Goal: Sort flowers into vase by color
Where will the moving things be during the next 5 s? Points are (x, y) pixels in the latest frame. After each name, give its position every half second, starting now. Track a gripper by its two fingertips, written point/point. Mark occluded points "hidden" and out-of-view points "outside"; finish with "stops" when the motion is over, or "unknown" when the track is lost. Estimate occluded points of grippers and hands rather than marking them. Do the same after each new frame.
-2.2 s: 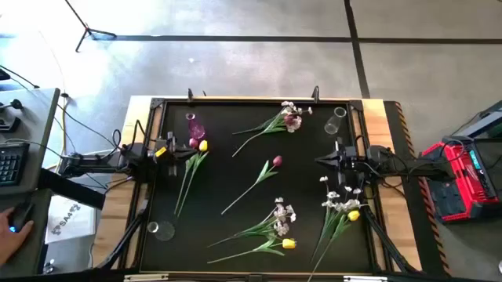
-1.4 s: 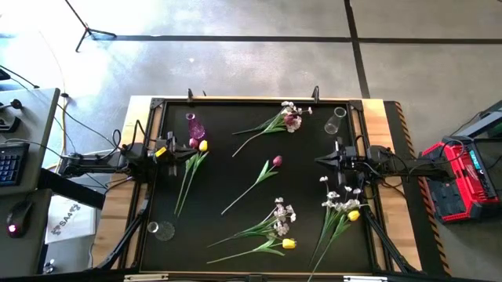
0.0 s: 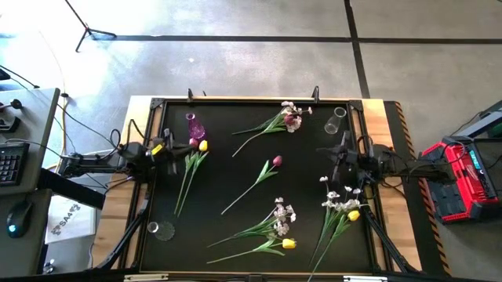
yellow tulip: (193, 174) (193, 174) (193, 174) (193, 174) (193, 174) (193, 174) (193, 174) (191, 174) (189, 140) (187, 107) (186, 74)
left gripper: (198, 146)/(198, 148) (192, 140)/(192, 142) (190, 135)/(190, 137) (201, 133)/(201, 136) (209, 135)/(209, 138) (208, 154)/(202, 155) (200, 168)/(188, 167) (195, 168)/(191, 167) (192, 139)/(189, 138) (190, 110)/(187, 109) (188, 81)/(185, 80)
right gripper: (315, 149)/(315, 151) (330, 133)/(328, 136) (338, 123)/(336, 127) (321, 136)/(321, 139) (295, 146)/(295, 148) (276, 147)/(276, 150) (272, 154)/(272, 156) stops

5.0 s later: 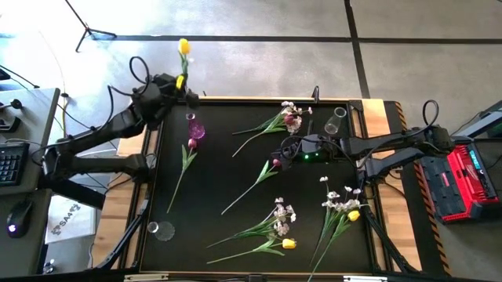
yellow tulip: (186, 74) (184, 75) (185, 84) (189, 97) (192, 102) stops
yellow tulip: (334, 239) (334, 239) (334, 239) (334, 239) (334, 239) (334, 239) (334, 239) (334, 239) (333, 239) (313, 209) (288, 171)
left gripper: (188, 81)/(185, 80) (188, 82)/(184, 81) (189, 90)/(185, 88) (192, 99)/(188, 97) (192, 109)/(187, 102) (194, 130)/(192, 118) (197, 150)/(197, 137) (200, 165)/(200, 152) (206, 164)/(206, 152) (218, 162)/(218, 150) (232, 159)/(232, 148)
right gripper: (271, 153)/(271, 155) (272, 151)/(272, 153) (273, 149)/(273, 151) (273, 148)/(273, 152) (283, 156)/(285, 162) (305, 188)/(310, 197) (319, 214)/(329, 221) (327, 224)/(339, 230) (332, 231)/(337, 234) (313, 205)/(315, 207) (288, 171)/(289, 174)

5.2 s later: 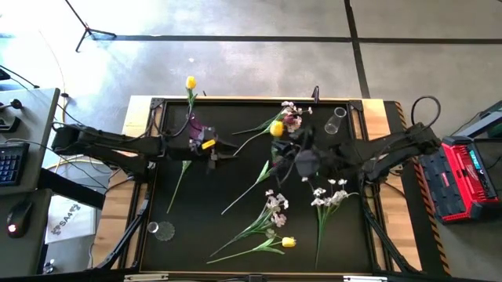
yellow tulip: (192, 100) (192, 100) (192, 100) (192, 100) (192, 100) (192, 100) (184, 101) stops
yellow tulip: (277, 154) (258, 146) (255, 145) (229, 124) (186, 95) (183, 86) (185, 87) (191, 105) (194, 111) stops
left gripper: (238, 157)/(238, 146) (251, 160)/(251, 148) (255, 154)/(255, 148) (232, 133)/(231, 130) (191, 101)/(188, 99) (187, 92)/(184, 90) (189, 93)/(186, 92) (193, 105)/(189, 102) (199, 111)/(193, 103) (207, 128)/(203, 117) (232, 177)/(233, 167)
right gripper: (276, 155)/(277, 158) (254, 140)/(255, 144) (251, 139)/(251, 142) (264, 132)/(264, 142) (278, 133)/(279, 147) (274, 136)/(276, 151) (278, 138)/(280, 153) (289, 147)/(291, 161) (304, 162)/(306, 176) (310, 184)/(313, 198) (311, 195)/(315, 209)

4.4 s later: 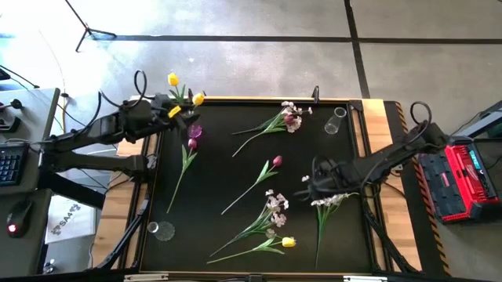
yellow tulip: (258, 250) (258, 250) (258, 250) (258, 250) (258, 250) (256, 248) (264, 245) (272, 227) (274, 195) stops
left gripper: (200, 115)/(194, 104) (226, 162)/(227, 151) (248, 218)/(248, 210) (248, 233)/(248, 224) (248, 249)/(248, 238) (247, 250)/(247, 245) (255, 246)/(255, 243) (263, 226)/(264, 222) (266, 189)/(267, 187) stops
right gripper: (309, 179)/(312, 193) (311, 196)/(315, 210) (311, 193)/(315, 208) (311, 198)/(315, 212) (311, 202)/(315, 215) (311, 203)/(315, 216) (311, 203)/(315, 216) (310, 199)/(313, 212) (307, 188)/(309, 203) (309, 177)/(310, 193) (311, 165)/(311, 183)

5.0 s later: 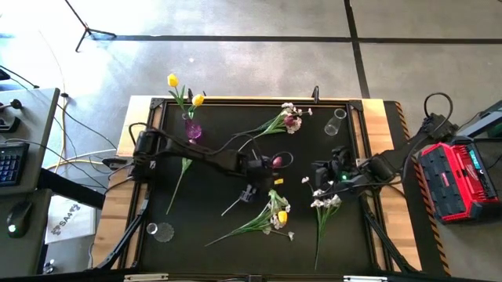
yellow tulip: (271, 196) (276, 190) (280, 184) (287, 170) (273, 130) (232, 95) (220, 93) (231, 107) (243, 123) (251, 134) (252, 132)
pale pink blossom sprig: (259, 222) (263, 219) (267, 216) (271, 213) stops
left gripper: (267, 189)/(269, 187) (270, 186)/(271, 184) (273, 183)/(274, 181) (278, 169)/(279, 167) (268, 133)/(268, 130) (232, 104)/(230, 102) (221, 102)/(218, 100) (231, 114)/(229, 111) (241, 128)/(240, 125) (247, 138)/(247, 135) (249, 136)/(249, 132)
right gripper: (311, 165)/(311, 183) (310, 165)/(310, 183) (310, 165)/(310, 183) (311, 163)/(311, 180) (314, 160)/(314, 177) (315, 159)/(316, 176) (308, 153)/(308, 167) (295, 143)/(296, 153) (280, 135)/(281, 143) (268, 129)/(269, 139) (267, 125)/(267, 130)

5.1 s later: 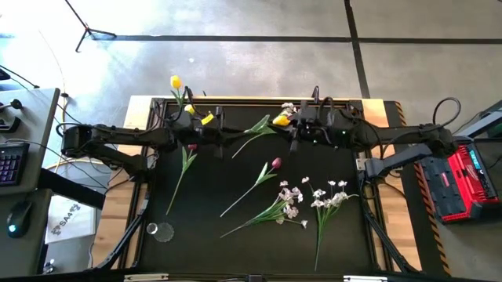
yellow tulip: (252, 131) (262, 137) (246, 150) (243, 145) (229, 119) (187, 88) (170, 75) (159, 66) (165, 66) (170, 84) (171, 94)
left gripper: (249, 136)/(249, 132) (250, 146)/(250, 135) (246, 159)/(247, 146) (243, 151)/(243, 147) (231, 127)/(230, 124) (193, 90)/(189, 88) (177, 72)/(173, 71) (168, 64)/(164, 63) (172, 69)/(168, 68) (176, 85)/(172, 84) (177, 91)/(172, 91)
right gripper: (267, 125)/(267, 128) (269, 125)/(269, 128) (252, 138)/(252, 141) (255, 132)/(256, 139) (270, 108)/(271, 123) (278, 106)/(274, 121) (280, 104)/(275, 118) stops

